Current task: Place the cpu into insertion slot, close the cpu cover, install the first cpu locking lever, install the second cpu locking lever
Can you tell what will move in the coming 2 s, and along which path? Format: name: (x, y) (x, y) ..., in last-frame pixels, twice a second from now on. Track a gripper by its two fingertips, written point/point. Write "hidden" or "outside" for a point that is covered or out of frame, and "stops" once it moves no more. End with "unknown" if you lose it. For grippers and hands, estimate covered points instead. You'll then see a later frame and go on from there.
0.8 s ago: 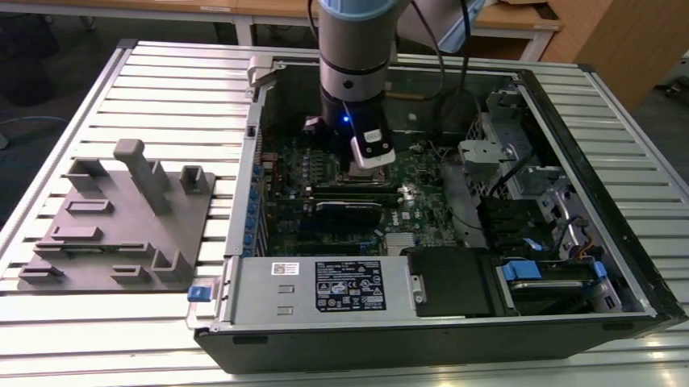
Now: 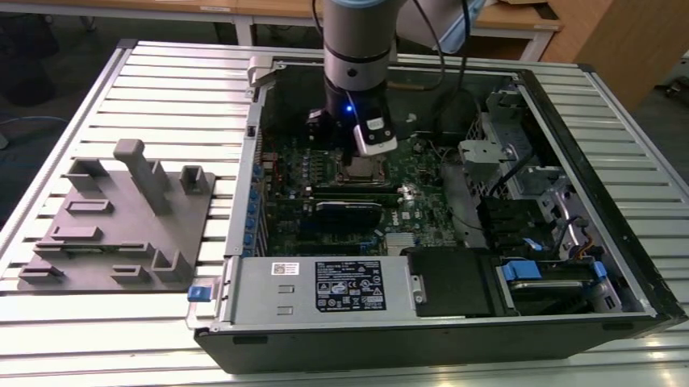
gripper: (348, 168)/(348, 168) (354, 167)/(354, 167) (361, 166)/(361, 166) stops

